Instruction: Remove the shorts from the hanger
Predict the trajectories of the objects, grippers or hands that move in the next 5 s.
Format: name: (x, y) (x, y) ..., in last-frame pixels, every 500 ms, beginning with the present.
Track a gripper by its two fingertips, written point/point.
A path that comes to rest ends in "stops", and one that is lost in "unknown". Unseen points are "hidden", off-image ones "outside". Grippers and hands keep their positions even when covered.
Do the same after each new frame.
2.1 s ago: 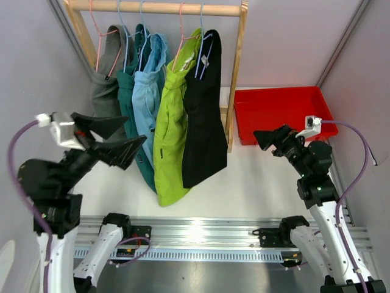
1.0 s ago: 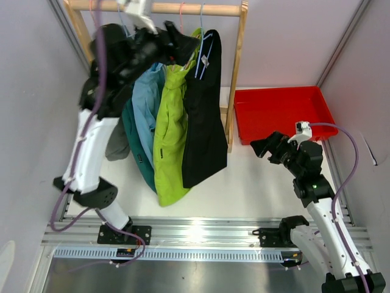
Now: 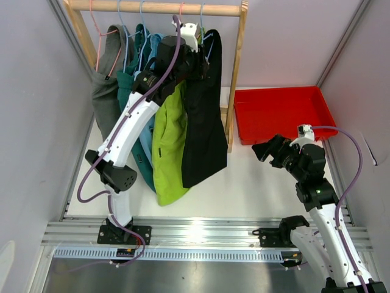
black shorts: (204, 116) (204, 117) (198, 105) (196, 106) (190, 110) (185, 120) (185, 135) (204, 144) (246, 134) (283, 117) (291, 83)
blue wire hanger: (203, 46) (206, 48) (199, 37) (195, 39) (184, 46) (177, 59) (167, 78) (173, 99) (161, 138) (166, 138) (173, 130)
robot's left gripper: (198, 65)/(207, 66) (202, 64)/(202, 64) (196, 50)/(196, 50) (197, 58)/(197, 58) (183, 61)/(183, 61) (179, 71)/(179, 71) (172, 75)/(172, 75) (179, 110)/(179, 110) (156, 146)/(156, 146) (164, 145)/(164, 145) (173, 140)/(173, 140)
robot's right gripper: (253, 146)/(270, 150) (252, 145)/(268, 148) (205, 129)/(223, 115) (155, 150)/(178, 131) (150, 145)/(179, 129) (155, 138)/(155, 138) (155, 194)/(155, 194) (181, 145)/(181, 145) (279, 96)/(279, 96) (319, 26)/(319, 26) (337, 11)/(337, 11)

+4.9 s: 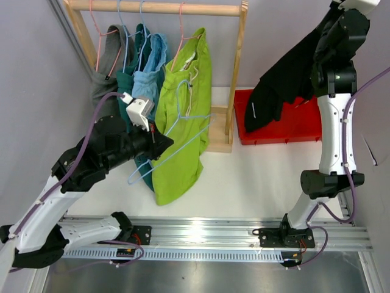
black shorts: (292, 79) (284, 101) (281, 113) stops
blue wire hanger: (172, 132) (182, 108) (196, 68) (214, 54) (219, 56) (218, 55) (221, 55) stops
pink wire hanger: (182, 53) (182, 53) (182, 53) (182, 53) (182, 53) (182, 53) (182, 53) (182, 52) (181, 49) (175, 46) (178, 53)
robot's left gripper: (172, 141)/(172, 141) (181, 121)/(181, 121) (200, 68)/(200, 68) (214, 57)/(214, 57) (198, 54)/(218, 56) (155, 41)/(177, 40) (170, 54)/(186, 54) (180, 55)/(180, 55) (180, 51)/(180, 51) (174, 47)/(174, 47) (177, 58)/(177, 58)
robot's right gripper: (340, 6)/(340, 6) (291, 74)/(311, 82) (277, 103)/(296, 114) (258, 119)/(279, 126) (250, 126)/(271, 132) (248, 130)/(269, 135) (251, 133)/(272, 139) (250, 136)/(272, 141) (248, 125)/(271, 129) (194, 112)/(222, 106) (142, 110)/(169, 101)

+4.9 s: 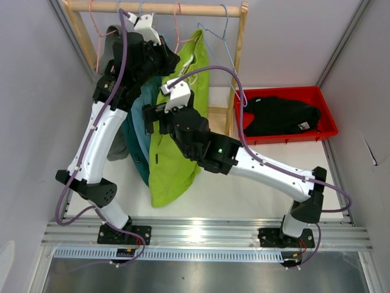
lime green shorts: (178, 123) (182, 119) (185, 133) (187, 155) (193, 162) (264, 129) (309, 104) (288, 106) (281, 115) stops
light blue shorts: (152, 107) (152, 107) (153, 109) (155, 111) (158, 113) stops
blue wire hanger: (224, 56) (222, 56) (222, 56) (222, 56) (222, 56) (223, 56) (221, 56) (226, 56) (220, 55) (217, 55) (216, 54)
pink wire hanger: (179, 54) (173, 49) (168, 61) (157, 88) (137, 118) (145, 120) (149, 115) (156, 107) (177, 60) (197, 55) (203, 56)
robot's left gripper: (178, 58)/(178, 58) (173, 56)/(173, 56) (173, 54)/(173, 54) (170, 62)/(170, 62) (138, 113)/(138, 113) (145, 116)/(145, 116) (149, 111)/(149, 111) (156, 104)/(156, 104) (177, 55)/(177, 55) (201, 47)/(201, 47) (172, 42)/(188, 41)
robot's right gripper: (144, 112)/(172, 102) (154, 120)/(157, 119) (156, 163)/(157, 163) (165, 164)/(165, 164) (208, 120)/(208, 120) (293, 81)/(293, 81) (343, 1)/(343, 1) (309, 53)/(311, 54) (282, 108)/(302, 119) (284, 116)/(305, 126) (273, 121)/(294, 130)

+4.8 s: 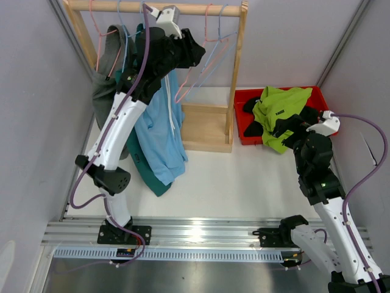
light blue shorts: (158, 113) (158, 113) (158, 113) (161, 112) (165, 109) (166, 106) (163, 108) (161, 113) (165, 124) (172, 143) (200, 152)
blue wire hanger: (216, 54) (217, 54) (218, 54) (219, 54) (219, 55) (220, 55) (220, 55) (221, 55) stops
blue wire hanger: (144, 50) (144, 50) (144, 50) (145, 49) (150, 46) (156, 44) (155, 47) (148, 52) (145, 65) (140, 92) (137, 115)
robot's left gripper: (194, 50)/(203, 50) (127, 37)/(147, 35) (133, 56)/(151, 54) (146, 60)/(151, 60) (152, 52)/(152, 52) (163, 49)/(163, 49) (162, 54)/(162, 54) (156, 55)/(156, 55) (152, 63)/(152, 63) (146, 116)/(146, 116) (134, 115)/(134, 115)
robot's right gripper: (279, 120)/(299, 130) (270, 124)/(291, 132) (275, 127)/(296, 136) (275, 128)/(297, 137) (266, 127)/(287, 132) (177, 122)/(201, 108) (136, 134)/(160, 118) (145, 136)/(145, 136) (148, 173)/(148, 173) (163, 109)/(163, 109) (197, 139)/(197, 139)

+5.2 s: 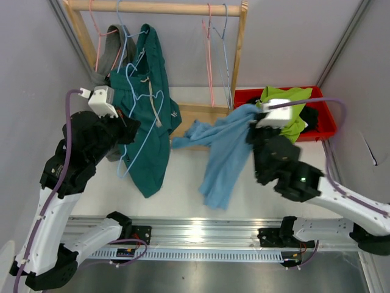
light blue shorts: (224, 150) (269, 122) (277, 121) stops
blue wire hanger: (138, 119) (141, 118) (143, 115) (155, 80) (179, 57) (193, 55) (190, 55) (187, 54) (194, 54) (186, 53) (191, 54)
blue wire hanger: (129, 49) (129, 49) (129, 49) (129, 49) (129, 49) (129, 49) (129, 49) (129, 49) (129, 49) (125, 48) (131, 41)
robot's left gripper: (139, 122)/(139, 122) (141, 122)/(141, 122) (144, 118)/(144, 118) (153, 85)/(153, 85) (180, 50)/(180, 50) (184, 60)/(192, 60) (112, 57)/(128, 56) (118, 58)/(129, 56) (121, 55)/(128, 54) (128, 56)/(128, 56) (133, 48)/(133, 48)
robot's right gripper: (256, 114)/(256, 114) (306, 47)/(306, 47) (313, 63)/(313, 63) (281, 97)/(298, 107) (279, 108)/(297, 117) (262, 122)/(281, 129) (257, 125)/(277, 131) (261, 130)/(282, 135) (262, 133)/(282, 139) (262, 134)/(282, 139) (240, 120)/(262, 120)

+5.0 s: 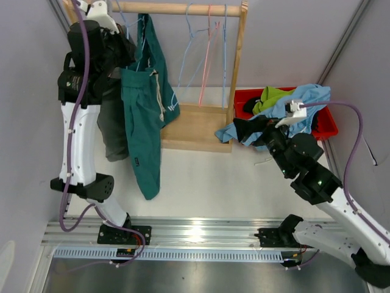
dark teal shorts: (146, 106) (142, 107) (142, 107) (141, 110) (148, 133) (153, 148) (190, 158) (246, 149) (271, 109) (269, 108) (263, 116)
blue wire hanger: (132, 40) (129, 42) (130, 42) (127, 46) (124, 68) (131, 96) (126, 103) (125, 106) (128, 107) (132, 106) (141, 81)
robot's left gripper: (133, 46)/(133, 46) (130, 49)/(130, 49) (133, 50)/(133, 50) (129, 53)/(129, 53) (127, 61)/(127, 61) (133, 93)/(133, 93) (115, 101)/(115, 101) (127, 105)/(127, 105) (130, 107)/(130, 107) (133, 106)/(133, 106) (146, 74)/(146, 74)
robot's right gripper: (236, 118)/(258, 117) (127, 132)/(153, 117) (103, 142)/(130, 126) (115, 140)/(115, 140) (134, 196)/(134, 196) (146, 145)/(146, 145) (198, 162)/(198, 162) (292, 115)/(293, 115) (327, 29)/(327, 29) (320, 53)/(320, 53) (286, 95)/(304, 107)

